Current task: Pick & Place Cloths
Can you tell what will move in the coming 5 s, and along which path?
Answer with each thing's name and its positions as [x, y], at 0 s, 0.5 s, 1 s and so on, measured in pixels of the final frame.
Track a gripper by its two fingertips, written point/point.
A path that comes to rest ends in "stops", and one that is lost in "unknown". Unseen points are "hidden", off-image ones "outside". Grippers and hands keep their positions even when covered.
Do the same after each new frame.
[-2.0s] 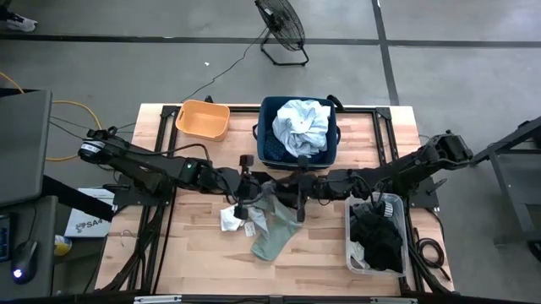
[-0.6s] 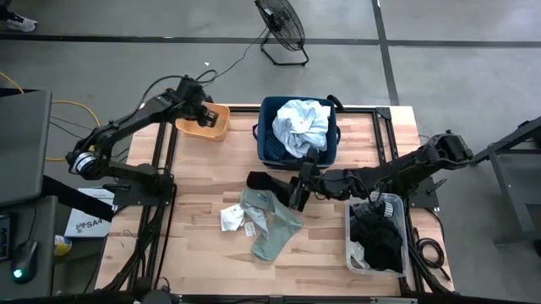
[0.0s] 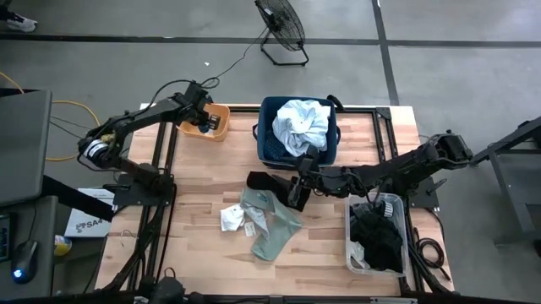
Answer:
pale green sock: [274, 226] [274, 226] [274, 226] [274, 226] [273, 226] [272, 227] [271, 226] [273, 228] [271, 220] [268, 209] [265, 198]
robot's left gripper: [204, 120]/[204, 120] [200, 119]/[207, 121] [197, 112]/[207, 115] [198, 112]/[208, 117] [207, 117]/[216, 124] [207, 117]/[215, 123] [207, 117]/[215, 123] [206, 118]/[215, 124] [206, 118]/[215, 124] [212, 121]/[220, 128] [236, 138]/[237, 148]
robot's right gripper: [273, 174]/[280, 159] [273, 175]/[280, 160] [273, 178]/[279, 163] [279, 202]/[281, 186] [282, 216]/[281, 201] [281, 218]/[278, 204] [283, 215]/[282, 209] [284, 216]/[284, 215] [281, 216]/[281, 215] [276, 207]/[276, 207] [274, 191]/[274, 190]

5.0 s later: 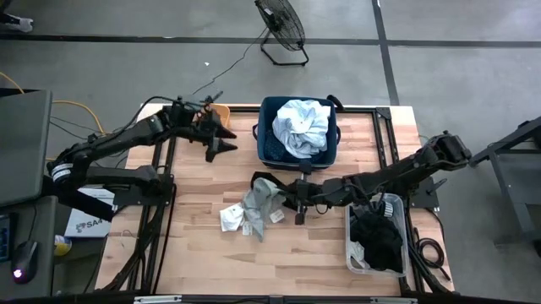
pale green sock: [265, 198] [267, 175] [270, 158] [271, 151] [270, 154] [270, 156] [269, 161] [268, 165] [267, 166] [253, 147] [235, 136]
robot's left gripper: [236, 138]/[237, 148] [247, 159]/[243, 173] [252, 161]/[248, 177] [265, 153]/[264, 171] [267, 147]/[269, 169] [266, 144]/[269, 166] [268, 148]/[269, 170] [268, 155]/[269, 164] [268, 159]/[268, 160] [257, 144]/[257, 145] [220, 116]/[220, 116]
robot's right gripper: [274, 191]/[274, 190] [277, 166]/[277, 166] [279, 154]/[279, 153] [279, 145]/[279, 145] [273, 157]/[273, 157] [275, 153]/[276, 153] [271, 160]/[272, 160] [271, 161]/[271, 161] [271, 162]/[272, 160] [270, 163]/[277, 149] [270, 164]/[278, 149]

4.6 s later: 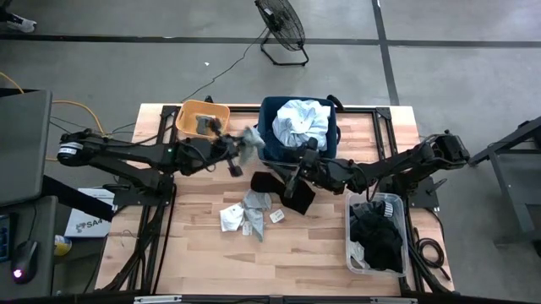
pale green sock: [249, 143] [231, 134] [213, 126] [205, 126] [202, 131] [202, 132] [202, 131] [203, 130] [204, 128] stops
robot's left gripper: [249, 137]/[250, 138] [212, 112]/[213, 112] [197, 102]/[198, 102] [206, 110]/[207, 111] [212, 124]/[212, 124] [209, 122]/[215, 127] [205, 117]/[214, 124] [218, 123]/[224, 130] [228, 137]/[229, 144] [235, 156]/[235, 166] [237, 156]/[238, 167]
robot's right gripper: [270, 163]/[278, 148] [270, 164]/[278, 149] [270, 165]/[278, 151] [270, 166]/[278, 151] [270, 166]/[278, 151] [270, 166]/[278, 152] [270, 166]/[278, 152] [278, 192]/[282, 176] [294, 203]/[293, 188] [296, 205]/[295, 192] [300, 207]/[301, 196]

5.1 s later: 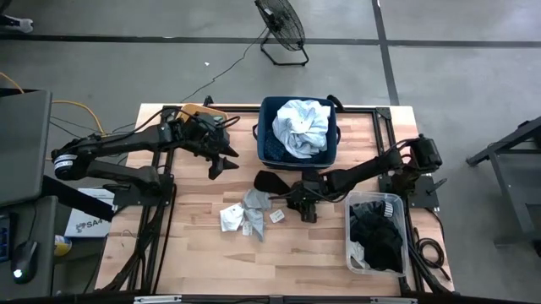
black sock: [281, 189] [282, 191] [278, 192] [274, 193] [267, 178] [270, 179] [269, 176] [269, 171] [268, 171] [267, 171] [261, 166]
robot's left gripper: [237, 156]/[238, 167] [237, 156]/[238, 166] [240, 155]/[240, 165] [251, 162]/[248, 175] [257, 162]/[254, 176] [265, 168]/[261, 183] [268, 170]/[260, 192] [273, 167]/[266, 189] [276, 163]/[272, 185] [274, 173]/[273, 175] [270, 162]/[270, 164]
robot's right gripper: [301, 206]/[302, 198] [302, 210]/[302, 210] [294, 209]/[294, 209] [277, 200]/[277, 199] [270, 186]/[270, 185] [269, 185]/[269, 184] [269, 180]/[269, 179] [268, 173]/[268, 173] [268, 173]/[268, 172] [268, 173]/[268, 172] [270, 175]/[273, 162]

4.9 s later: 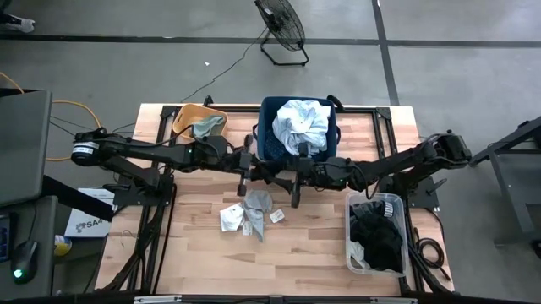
black sock: [266, 171] [242, 147] [218, 123] [200, 121] [200, 127] stops
robot's left gripper: [273, 169]/[273, 170] [242, 135]/[243, 136] [209, 114]/[210, 115] [200, 112]/[200, 113] [204, 118]/[205, 119] [207, 128]/[208, 129] [206, 126]/[207, 126] [208, 124]/[211, 127] [205, 120]/[214, 126] [202, 117]/[210, 122] [195, 134]/[195, 134]

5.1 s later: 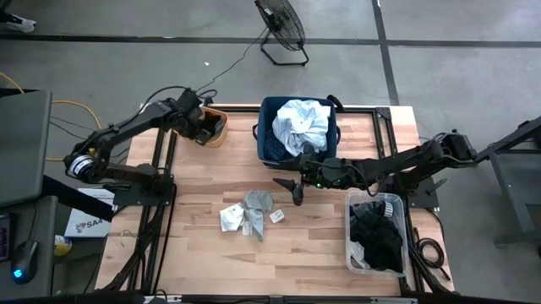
robot's left gripper: [194, 134]/[195, 134] [193, 125]/[193, 125] [200, 127]/[200, 127] [201, 125]/[201, 125] [210, 139]/[211, 139] [224, 155]/[224, 155] [227, 156]/[227, 156] stops
robot's right gripper: [274, 178]/[278, 164] [274, 178]/[278, 163] [274, 178]/[278, 164] [274, 178]/[278, 164] [274, 179]/[279, 165] [284, 189]/[286, 174] [315, 174]/[317, 161] [325, 174]/[326, 163] [327, 179]/[328, 167] [333, 179]/[333, 167] [339, 184]/[337, 171]

